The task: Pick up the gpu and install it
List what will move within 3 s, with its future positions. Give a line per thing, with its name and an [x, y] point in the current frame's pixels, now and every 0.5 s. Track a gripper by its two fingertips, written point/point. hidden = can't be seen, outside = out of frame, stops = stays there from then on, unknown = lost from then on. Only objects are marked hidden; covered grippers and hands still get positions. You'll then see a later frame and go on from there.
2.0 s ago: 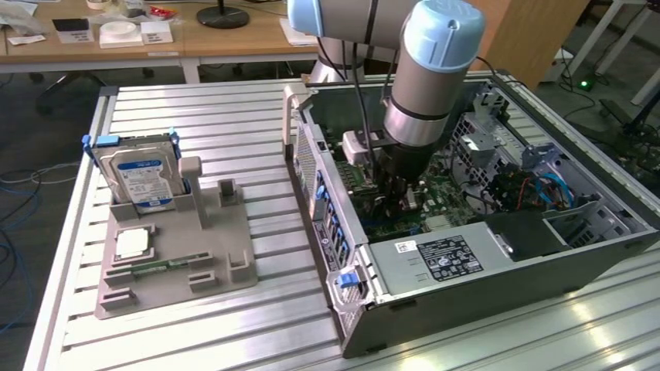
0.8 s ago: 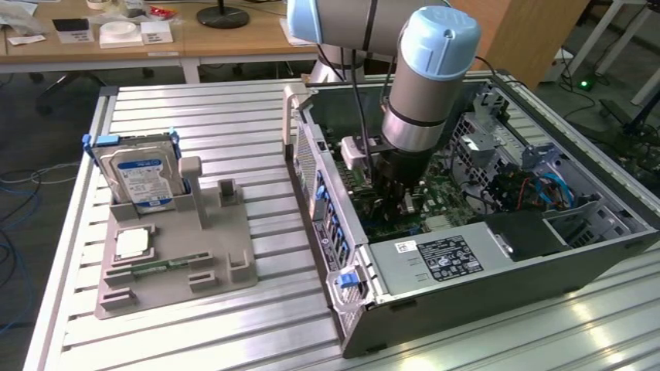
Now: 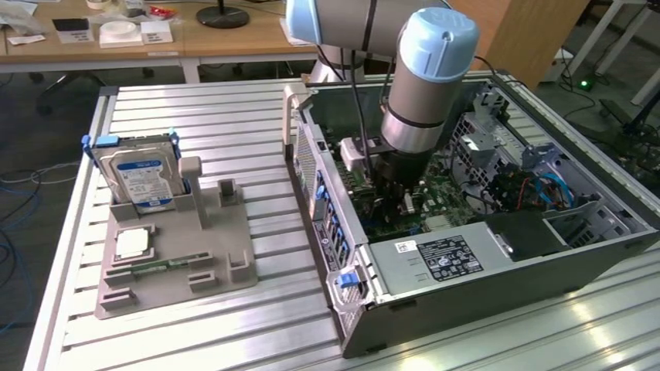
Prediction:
gripper: [379, 213]/[384, 224] [380, 205]/[387, 220] [383, 197]/[390, 212] [387, 188]/[394, 203] [388, 185]/[396, 199] [391, 191]/[393, 194] [392, 192]/[392, 192]

